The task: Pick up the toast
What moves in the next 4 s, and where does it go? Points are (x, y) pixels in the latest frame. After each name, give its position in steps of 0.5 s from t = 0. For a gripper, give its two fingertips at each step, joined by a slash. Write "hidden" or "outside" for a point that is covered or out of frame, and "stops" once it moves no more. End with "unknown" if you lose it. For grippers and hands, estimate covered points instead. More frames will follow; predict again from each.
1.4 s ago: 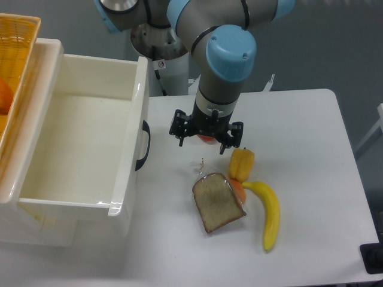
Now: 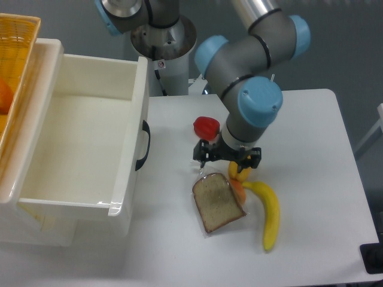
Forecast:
bagged toast slice: (218, 202) (218, 202) (218, 202) (218, 202) (218, 202) (217, 202) (216, 200) (209, 194) (200, 187)
gripper: (236, 170)/(202, 165) (252, 182)/(219, 180) (251, 190)/(220, 188) (249, 196)/(218, 194) (244, 202)/(214, 199) (232, 203)/(220, 202) (229, 199)/(224, 199) (217, 188)/(211, 187) (210, 176)/(204, 174)

